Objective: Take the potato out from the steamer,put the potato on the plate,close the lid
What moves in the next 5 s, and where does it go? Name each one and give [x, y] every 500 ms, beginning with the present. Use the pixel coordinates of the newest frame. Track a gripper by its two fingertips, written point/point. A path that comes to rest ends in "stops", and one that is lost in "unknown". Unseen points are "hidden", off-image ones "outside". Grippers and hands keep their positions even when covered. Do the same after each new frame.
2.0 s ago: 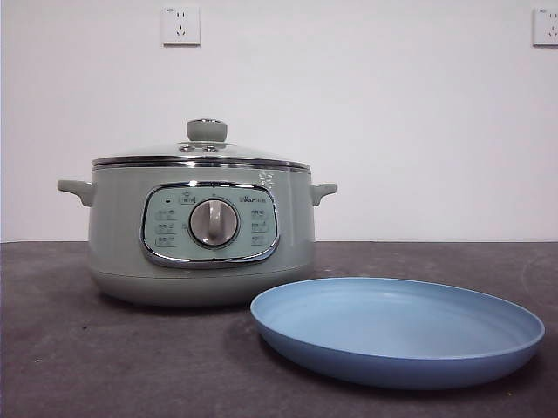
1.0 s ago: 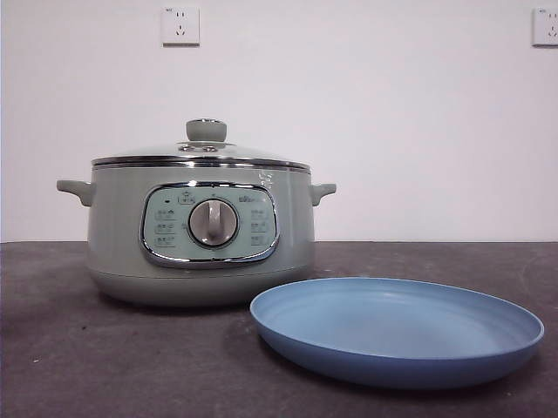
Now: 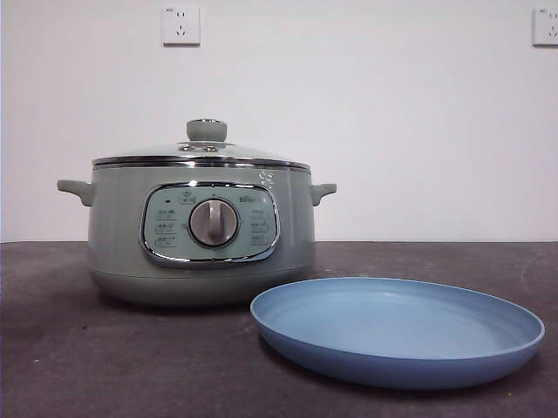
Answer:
glass lid with knob: [201, 150] [201, 150] [201, 150] [201, 150] [201, 150] [201, 150] [201, 150] [201, 150] [132, 61] [68, 6] hidden
left gripper: outside outside outside outside [106, 64]/[148, 27] [174, 114]/[223, 95] [187, 137]/[235, 130] [191, 139]/[229, 136] [123, 38]/[160, 33] outside outside
right gripper: outside outside outside outside outside outside outside outside [449, 0]/[503, 37] [296, 0]/[361, 66] [192, 67]/[262, 114]

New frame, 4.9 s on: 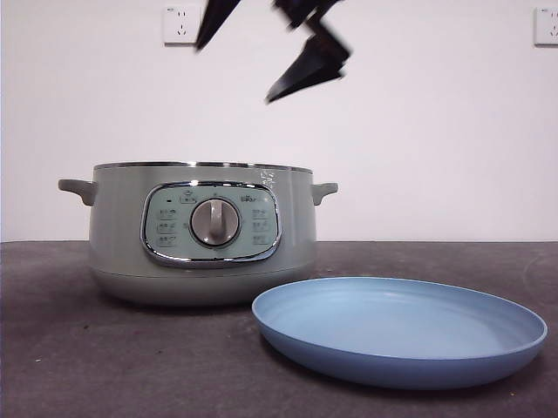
orange-brown potato: hidden hidden hidden hidden hidden [339, 8] [418, 81] [414, 223] [398, 287] [395, 301] [395, 301]
right gripper: [197, 49]/[267, 101] [171, 138]/[244, 162] [164, 192]/[237, 203] [171, 208]/[233, 215] outside outside [362, 75]/[453, 63] [357, 216]/[435, 203] [344, 280]/[412, 267] [334, 281]/[412, 274] [329, 224]/[419, 233]

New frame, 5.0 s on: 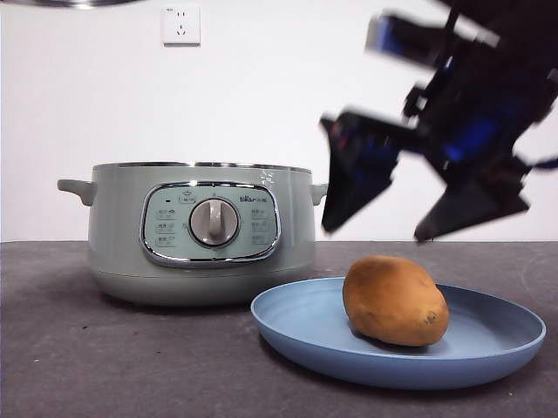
glass lid with knob: [74, 0] [147, 41] [193, 108] [198, 140] [204, 149] stops
left gripper: outside [133, 7]/[174, 2] [179, 87]/[218, 83] [186, 123]/[223, 119] [194, 138]/[230, 134] [193, 136]/[229, 133] [147, 65]/[189, 58] [112, 10]/[157, 0] outside outside outside
right gripper: [327, 231]/[418, 239] [374, 73]/[464, 107] [453, 0]/[532, 8] outside outside outside outside [465, 0]/[538, 4] outside outside outside

